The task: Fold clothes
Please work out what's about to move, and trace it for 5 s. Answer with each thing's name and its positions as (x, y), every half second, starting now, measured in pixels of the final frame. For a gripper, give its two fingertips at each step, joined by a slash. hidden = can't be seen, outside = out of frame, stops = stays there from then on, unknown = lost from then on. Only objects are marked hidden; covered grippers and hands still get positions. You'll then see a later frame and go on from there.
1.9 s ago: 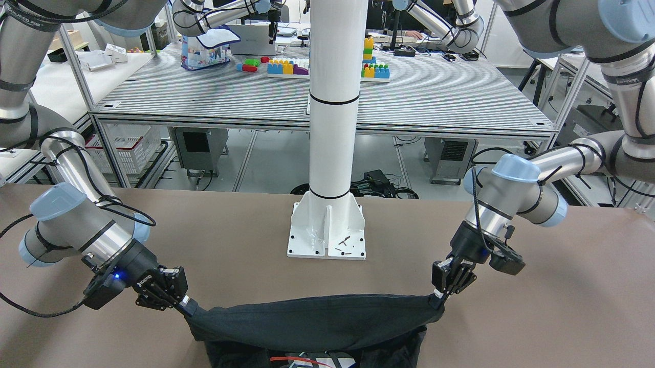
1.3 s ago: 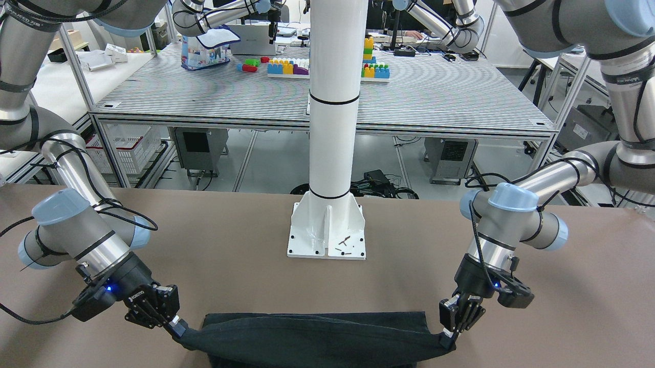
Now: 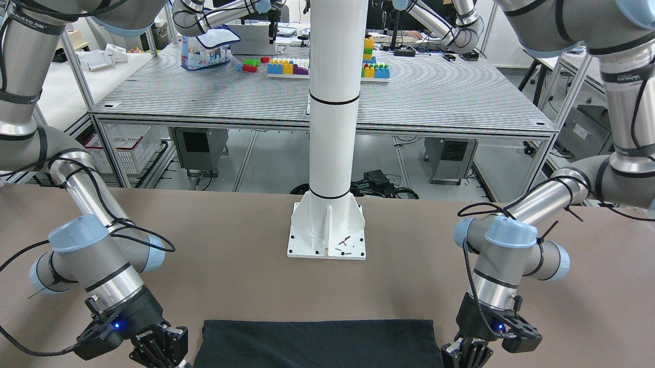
left gripper: outside outside outside outside outside outside outside outside (218, 348)/(187, 358) (221, 340)/(191, 348) (223, 337)/(193, 344)

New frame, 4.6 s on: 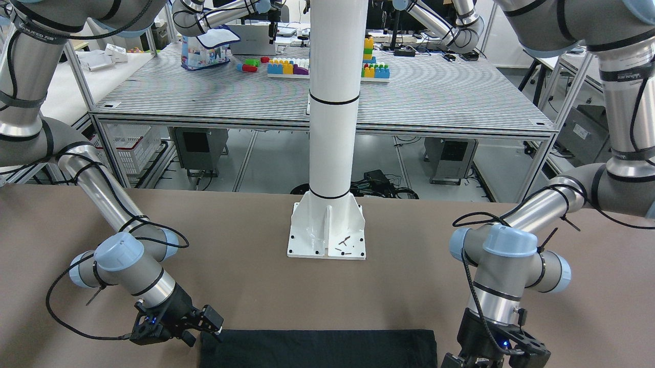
black T-shirt: (318, 351) (318, 351) (318, 351) (318, 351) (315, 347) (309, 339) (303, 330) (303, 326) stops
left gripper: (221, 338)/(191, 346) (223, 337)/(194, 344) (225, 336)/(197, 342) (224, 332)/(212, 336) (232, 317)/(228, 320) (248, 289)/(245, 292) (265, 262)/(262, 265) (276, 249)/(262, 257) (281, 244)/(256, 257) (266, 264)/(240, 277) (252, 282)/(224, 295)

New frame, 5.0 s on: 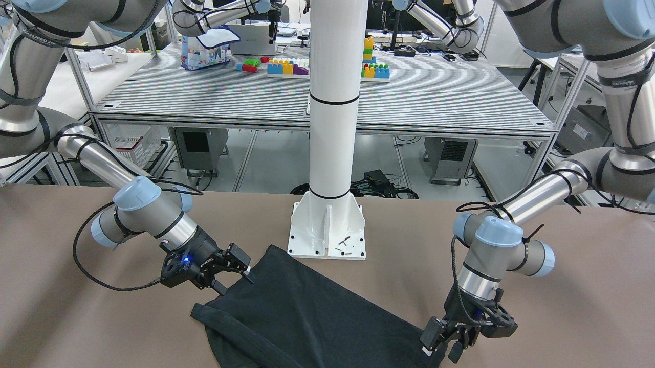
left gripper: (252, 282)/(224, 294) (250, 286)/(222, 298) (249, 290)/(220, 302) (249, 291)/(220, 302) (249, 292)/(220, 302) (248, 292)/(220, 303) (248, 292)/(220, 303) (248, 293)/(220, 303) (248, 294)/(219, 305) (249, 297)/(220, 307) (252, 302)/(222, 312)
right gripper: (426, 354)/(452, 362) (422, 342)/(449, 350) (420, 332)/(446, 340) (422, 335)/(444, 341) (425, 337)/(442, 342) (429, 345)/(441, 348) (434, 357)/(441, 360) outside outside outside outside

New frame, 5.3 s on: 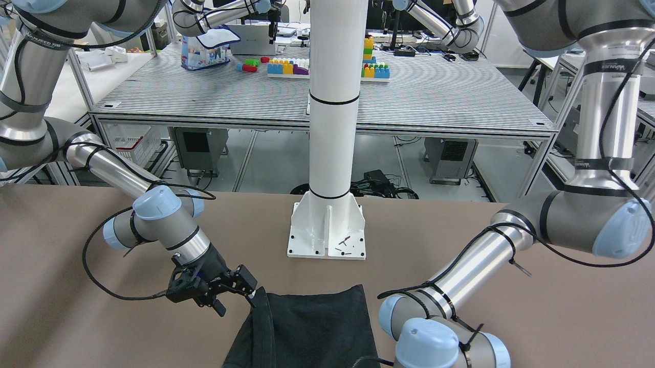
left gripper: (254, 305)/(223, 315) (265, 336)/(225, 342) (275, 364)/(227, 366) outside outside outside outside outside outside outside outside

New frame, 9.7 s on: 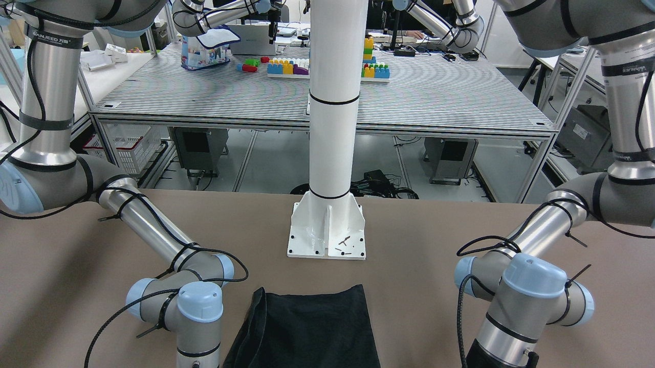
left gripper: outside outside outside outside outside outside (270, 333)/(227, 352) (286, 330)/(242, 346) (298, 328)/(253, 341) (292, 325)/(248, 337) (286, 323)/(244, 333)

